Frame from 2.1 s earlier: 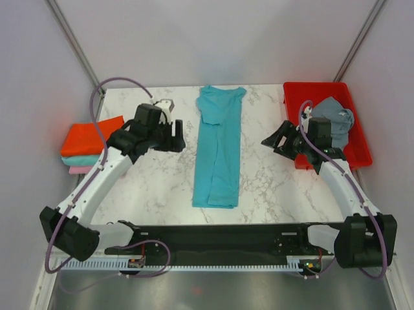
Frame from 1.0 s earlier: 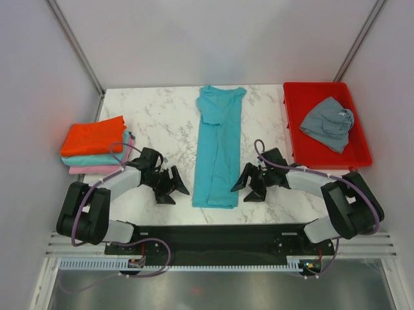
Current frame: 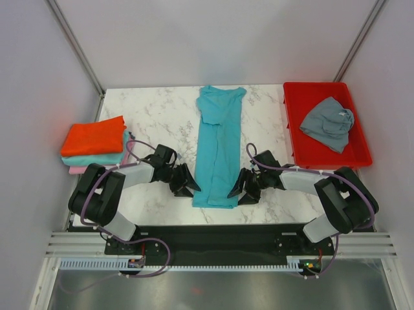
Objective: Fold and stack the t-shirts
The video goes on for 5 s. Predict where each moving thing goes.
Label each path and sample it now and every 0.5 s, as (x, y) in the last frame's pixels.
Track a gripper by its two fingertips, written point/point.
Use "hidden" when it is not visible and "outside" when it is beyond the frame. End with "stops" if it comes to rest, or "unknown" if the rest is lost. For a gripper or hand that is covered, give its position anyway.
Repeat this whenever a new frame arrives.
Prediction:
teal t-shirt: (219, 147) (219, 147) (219, 147) (219, 140) (220, 127) (220, 124) stops
robot's left gripper: (193, 195)/(200, 190) (194, 198)/(200, 194) (198, 199)/(199, 199) (201, 190)/(201, 190) (204, 148)/(204, 148) (205, 131)/(205, 131) (206, 122)/(207, 121) (194, 124)/(204, 120) (192, 158)/(200, 154) (195, 157)/(203, 152) (197, 155)/(203, 152)
robot's right gripper: (228, 197)/(238, 204) (228, 197)/(237, 204) (233, 200)/(233, 201) (234, 188)/(234, 188) (240, 152)/(240, 152) (234, 136)/(234, 136) (234, 125)/(235, 126) (241, 123)/(249, 128) (241, 149)/(249, 155) (235, 152)/(243, 158) (232, 150)/(239, 156)

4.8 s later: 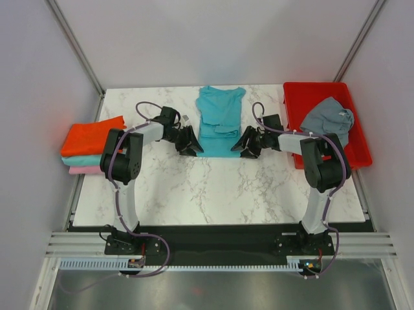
teal t-shirt: (220, 121) (220, 121) (220, 121) (220, 122) (219, 124) (219, 127) (220, 131) (221, 130) (219, 128) stops
robot's left gripper: (197, 155)/(203, 152) (198, 155)/(203, 152) (199, 156)/(201, 154) (200, 156)/(201, 156) (202, 154)/(202, 154) (199, 145)/(199, 145) (200, 141)/(200, 141) (201, 119)/(201, 119) (198, 110)/(203, 109) (187, 103)/(202, 102) (176, 113)/(195, 115)
robot's right gripper: (232, 150)/(239, 156) (232, 151)/(239, 158) (234, 154)/(240, 159) (234, 154)/(238, 158) (240, 151)/(240, 151) (246, 139)/(246, 139) (246, 140)/(246, 140) (240, 114)/(240, 114) (233, 108)/(239, 111) (236, 96)/(250, 99) (245, 110)/(262, 109)

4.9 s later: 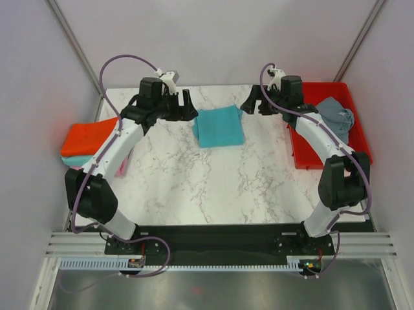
robot's left gripper: (179, 113)/(197, 114) (169, 94)/(190, 101) (166, 48)/(194, 61) (152, 46)/(176, 56) (134, 49)/(160, 57) (127, 39)/(156, 50) (122, 45)/(151, 54) (100, 36)/(133, 39) (105, 27)/(137, 30) (104, 29)/(137, 33) (140, 60)/(160, 68)
robot's right gripper: (242, 108)/(258, 108) (254, 112)/(273, 107) (249, 101)/(267, 94) (240, 95)/(256, 93) (239, 95)/(255, 92) (237, 88)/(253, 85) (236, 87)/(250, 85) (235, 84)/(249, 83) (233, 85)/(247, 83) (229, 78)/(243, 75) (228, 82)/(242, 80)

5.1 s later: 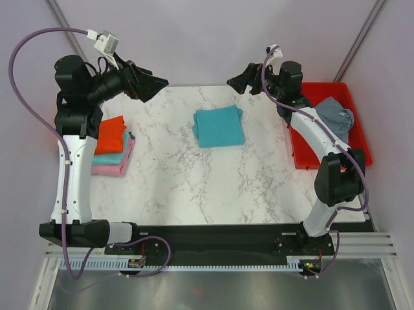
teal t-shirt: (219, 127) (219, 127) (219, 127) (219, 127) (219, 127) (219, 127) (219, 127) (219, 127) (219, 127) (211, 130) (179, 136)
robot's left gripper: (152, 72)/(167, 81) (157, 81)/(176, 98) (151, 89)/(173, 108) (155, 92)/(176, 109) (162, 123)/(182, 129) (179, 126)/(196, 126) (182, 131)/(196, 125) (190, 130)/(201, 124) (200, 127)/(210, 122) (211, 132)/(211, 131) (196, 126)/(196, 126)
robot's right gripper: (228, 82)/(242, 80) (225, 73)/(240, 68) (221, 71)/(235, 65) (223, 78)/(237, 74) (228, 108)/(241, 107) (232, 123)/(244, 127) (229, 121)/(240, 124) (228, 123)/(239, 126) (228, 126)/(240, 130) (228, 126)/(240, 130) (239, 114)/(251, 116)

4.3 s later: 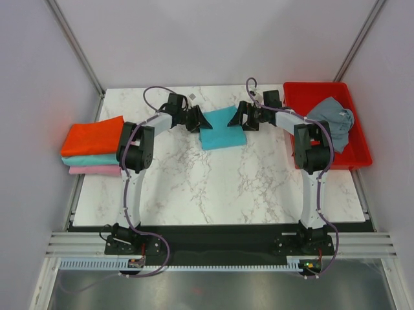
teal t-shirt: (221, 128) (189, 134) (157, 140) (125, 146) (113, 136) (104, 130) (103, 131) (99, 136) (95, 137) (90, 136) (89, 136)
robot's left gripper: (208, 131)/(212, 128) (205, 132)/(205, 132) (164, 128)/(164, 128) (124, 138)/(124, 138) (106, 120)/(106, 120) (88, 120)/(88, 120) (91, 123)/(91, 123) (92, 128)/(92, 128) (83, 129)/(83, 129) (67, 125)/(91, 129) (114, 111)/(138, 115)
robot's right gripper: (228, 126)/(240, 130) (232, 122)/(244, 125) (246, 109)/(259, 112) (245, 113)/(256, 117) (244, 110)/(255, 114) (244, 111)/(255, 115) (244, 116)/(255, 121) (244, 113)/(254, 118) (244, 115)/(254, 120) (245, 114)/(255, 120) (256, 98)/(272, 100)

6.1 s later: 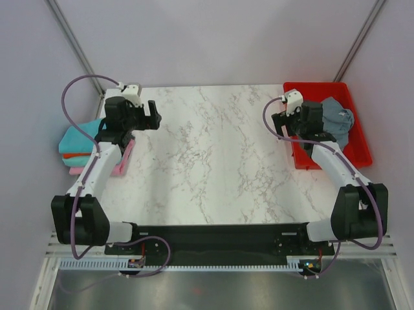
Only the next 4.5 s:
robot's left gripper: (140, 116)/(160, 117) (134, 145)/(154, 145) (138, 150)/(158, 151) (140, 146)/(160, 148) stops
robot's right gripper: (277, 127)/(298, 118) (279, 150)/(301, 146) (277, 150)/(298, 147) (275, 147)/(295, 144) stops

